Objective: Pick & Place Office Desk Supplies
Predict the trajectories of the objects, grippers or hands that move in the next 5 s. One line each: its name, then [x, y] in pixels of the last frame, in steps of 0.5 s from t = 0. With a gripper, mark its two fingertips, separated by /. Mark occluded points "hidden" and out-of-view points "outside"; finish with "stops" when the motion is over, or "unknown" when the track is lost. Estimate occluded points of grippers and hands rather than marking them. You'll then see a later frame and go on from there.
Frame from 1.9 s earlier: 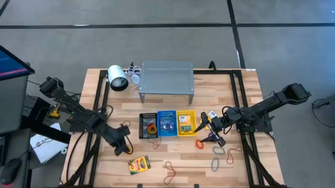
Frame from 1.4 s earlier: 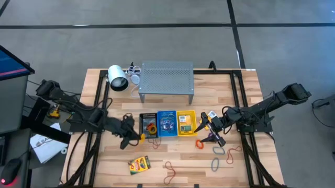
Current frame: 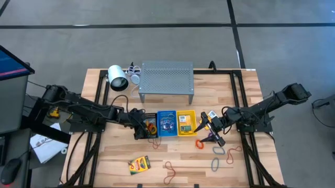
robot's left gripper: [146, 126]/[146, 126] [148, 129]/[148, 129] [150, 128]/[151, 133] [158, 133]/[156, 139] [158, 133]/[156, 139] [160, 131]/[158, 137] [161, 129]/[158, 135] [161, 129]/[158, 135] [160, 130]/[158, 137] [158, 143]/[155, 150] [156, 146]/[153, 153]
robot's right gripper: [199, 142]/[194, 132] [199, 142]/[194, 132] [199, 142]/[194, 133] [199, 142]/[194, 132] [197, 138]/[192, 129] [194, 132]/[191, 122] [193, 129]/[190, 119] [193, 129]/[190, 119] [194, 134]/[190, 125] [185, 146]/[182, 136] [179, 152]/[176, 142]

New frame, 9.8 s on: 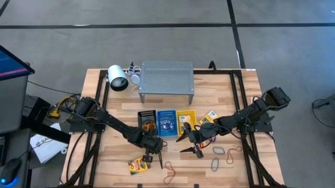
red rubber band: hidden hidden hidden [162, 144] [163, 143] [163, 143] [163, 143] [162, 144] [169, 139] [179, 131] [187, 124]
robot's left gripper: [156, 149]/[155, 150] [157, 154]/[157, 154] [159, 153]/[159, 153] [160, 149]/[160, 149] [162, 146]/[162, 146] [163, 145]/[163, 145] [163, 145]/[163, 145] [164, 144]/[164, 145] [166, 135]/[164, 142] [154, 127]/[152, 134] [143, 123]/[141, 130]
robot's right gripper: [180, 152]/[176, 142] [180, 152]/[176, 142] [180, 152]/[176, 142] [175, 153]/[171, 143] [165, 151]/[162, 141] [165, 150]/[163, 141] [164, 146]/[164, 145] [164, 145]/[164, 145] [165, 144]/[165, 144] [177, 136]/[177, 136] [193, 123]/[193, 123]

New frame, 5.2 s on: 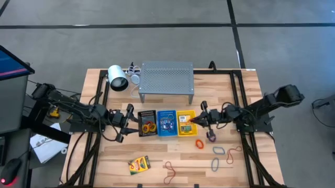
red rubber band: [188, 122] [171, 121] [165, 124] stops
robot's right gripper: [190, 121]/[190, 121] [175, 119]/[175, 119] [166, 123]/[166, 123] [166, 124]/[166, 124] [167, 125]/[167, 125] [167, 125]/[167, 125] [163, 129]/[163, 129] [163, 132]/[163, 129] [164, 132]/[164, 125] [166, 129]/[165, 121] [168, 129]/[167, 121]

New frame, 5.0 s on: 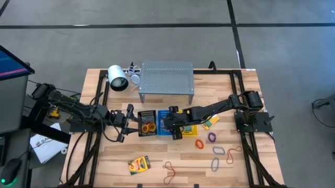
robot's left gripper: [144, 124]/[142, 130] [144, 124]/[142, 131] [144, 124]/[143, 131] [144, 124]/[143, 131] [144, 124]/[142, 131] [145, 125]/[144, 132] [148, 131]/[146, 137] [147, 134]/[144, 140] stops
robot's right gripper: [168, 129]/[167, 121] [172, 129]/[171, 120] [191, 141]/[189, 131] [187, 158]/[184, 148] [179, 160]/[176, 151] [172, 164]/[170, 155] [170, 165]/[168, 156] [168, 165]/[166, 158] [168, 166]/[166, 159] [169, 166]/[167, 159] [169, 166]/[168, 163]

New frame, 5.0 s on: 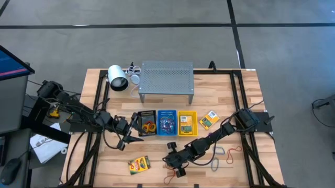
red rubber band: [170, 173] [170, 173] [170, 173] [169, 170] [169, 166] hidden hidden [175, 142] [178, 136] [171, 129] [168, 126]
robot's right gripper: [169, 166]/[168, 163] [169, 164]/[169, 164] [169, 163]/[169, 163] [168, 158]/[168, 158] [169, 149]/[169, 149] [168, 140]/[168, 140] [169, 135]/[169, 135] [173, 132]/[173, 132] [178, 127]/[178, 127] [169, 123]/[169, 123] [167, 119]/[167, 119]

